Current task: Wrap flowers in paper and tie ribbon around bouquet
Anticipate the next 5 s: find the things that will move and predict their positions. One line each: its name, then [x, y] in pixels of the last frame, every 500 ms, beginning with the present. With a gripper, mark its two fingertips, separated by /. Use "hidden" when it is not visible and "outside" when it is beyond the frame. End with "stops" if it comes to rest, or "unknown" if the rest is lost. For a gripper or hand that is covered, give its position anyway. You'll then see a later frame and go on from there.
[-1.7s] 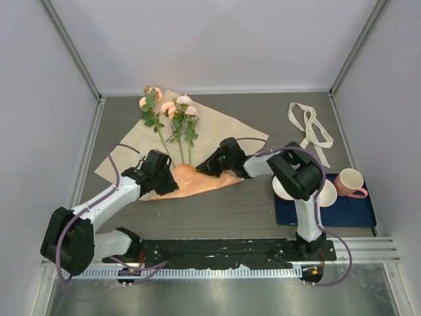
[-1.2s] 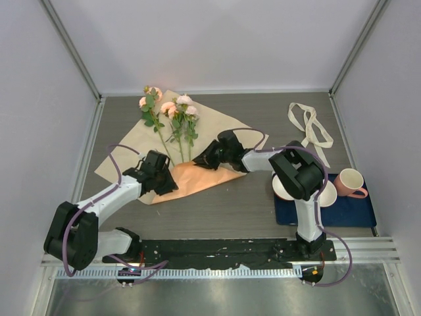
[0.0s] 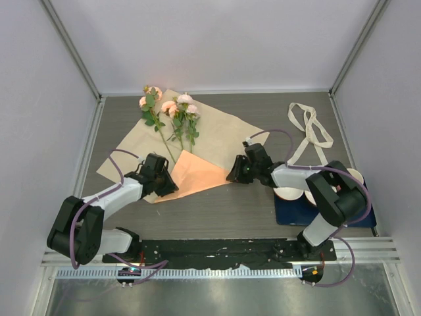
beige and peach wrapping paper: [182, 150] [182, 150] [182, 150] [182, 150] [182, 150] [182, 150] [182, 150] [182, 150] [185, 147] [195, 143] [194, 143]
robot's left gripper: [173, 190]/[177, 188] [170, 194]/[175, 190] [136, 197]/[145, 180] [129, 205]/[133, 188] [140, 208]/[141, 191] [154, 210]/[154, 196] [155, 206]/[155, 195] [155, 201]/[155, 201] [159, 189]/[159, 189] [175, 183]/[175, 183] [173, 182]/[173, 182]
robot's right gripper: [228, 178]/[231, 179] [202, 165]/[212, 163] [174, 186]/[174, 186] [174, 187]/[174, 187] [174, 187]/[174, 187] [173, 187]/[173, 187] [173, 187]/[173, 187] [173, 187]/[173, 187] [173, 187]/[173, 187] [174, 188]/[174, 188] [180, 191]/[180, 191]

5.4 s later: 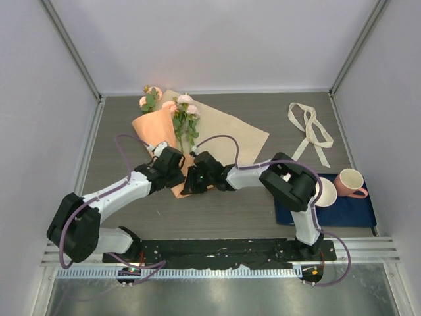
beige and peach wrapping paper: [196, 142] [197, 142] [199, 141] [200, 140] [201, 140] stops
robot's left gripper: [182, 179]/[182, 179] [188, 176]/[188, 176] [197, 171]/[197, 171] [201, 172]/[201, 172] [209, 173]/[209, 173] [213, 175]/[213, 175] [215, 174]/[215, 174] [214, 175]/[220, 173] [214, 177]/[221, 175] [195, 157]/[195, 156] [191, 163]/[191, 163]
robot's right gripper: [182, 194]/[182, 194] [191, 191]/[191, 191] [197, 189]/[197, 189] [208, 185]/[208, 185] [216, 183]/[216, 183] [217, 182]/[217, 182] [221, 176]/[224, 176] [211, 154]/[219, 154] [213, 170]/[213, 170] [212, 170]/[212, 170] [204, 177]/[205, 177]

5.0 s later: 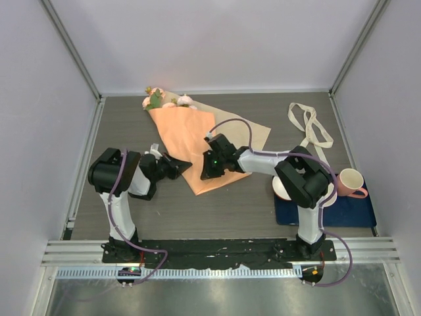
robot's left gripper: [191, 163]/[191, 163] [190, 163]/[190, 163] [180, 155]/[180, 155] [175, 159]/[175, 159] [169, 146]/[169, 146] [156, 133]/[156, 133] [152, 124]/[152, 124] [143, 122]/[143, 122] [139, 131]/[139, 130] [193, 154]/[195, 152] [199, 170]/[201, 169]
robot's right gripper: [201, 178]/[202, 178] [193, 185]/[193, 185] [192, 186]/[192, 186] [192, 186]/[192, 186] [192, 187]/[192, 187] [192, 187]/[192, 187] [191, 187]/[191, 187] [190, 187]/[190, 187] [191, 186]/[191, 186] [205, 179]/[206, 179] [216, 181]/[217, 181]

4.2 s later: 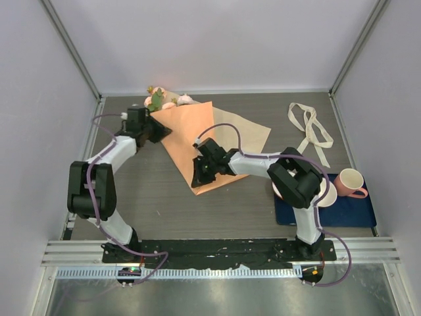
robot's left gripper: [169, 132]/[170, 131] [200, 158]/[203, 156] [196, 179]/[198, 178] [194, 178]/[194, 178] [194, 179]/[194, 179] [195, 179]/[195, 179] [195, 179]/[196, 178] [203, 167]/[204, 167] [212, 173]/[213, 173] stops
robot's right gripper: [193, 186]/[193, 186] [216, 182]/[217, 182] [217, 179]/[219, 179] [193, 188]/[193, 188] [194, 191]/[194, 191] [197, 192]/[197, 192] [216, 189]/[216, 189] [211, 164]/[212, 165] [218, 173]/[219, 173] [235, 162]/[242, 164] [243, 180]/[250, 183]

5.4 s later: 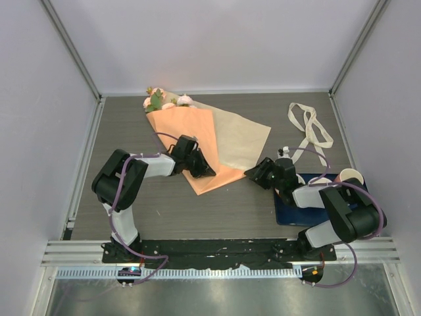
robot's right gripper: [245, 172]/[251, 176] [246, 170]/[250, 174] [243, 171]/[247, 176] [246, 173]/[248, 174] [248, 174]/[249, 176] [248, 175]/[248, 175] [229, 161]/[229, 161] [218, 163]/[218, 163] [245, 172]/[250, 174] stops

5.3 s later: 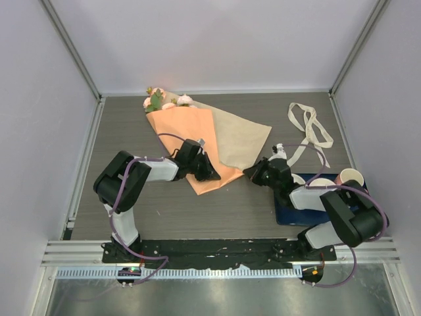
beige and peach wrapping paper: [205, 139] [197, 135] [198, 136] [192, 136] [185, 138] stops
robot's left gripper: [219, 178]/[219, 178] [216, 180]/[216, 180] [212, 181]/[212, 181] [203, 177]/[203, 177] [199, 181]/[200, 181] [176, 173]/[183, 167] [169, 163]/[177, 153] [171, 155]/[171, 155] [169, 156]/[169, 156] [168, 159]/[169, 158] [174, 145]/[174, 145]
robot's right gripper: [244, 171]/[244, 171] [228, 164]/[228, 164] [227, 166]/[227, 166] [217, 165]/[217, 165] [197, 177]/[197, 177] [193, 178]/[193, 178] [190, 178]/[190, 178] [188, 180]/[189, 180] [181, 178]/[188, 175] [182, 179]/[184, 179] [184, 178]/[185, 177]

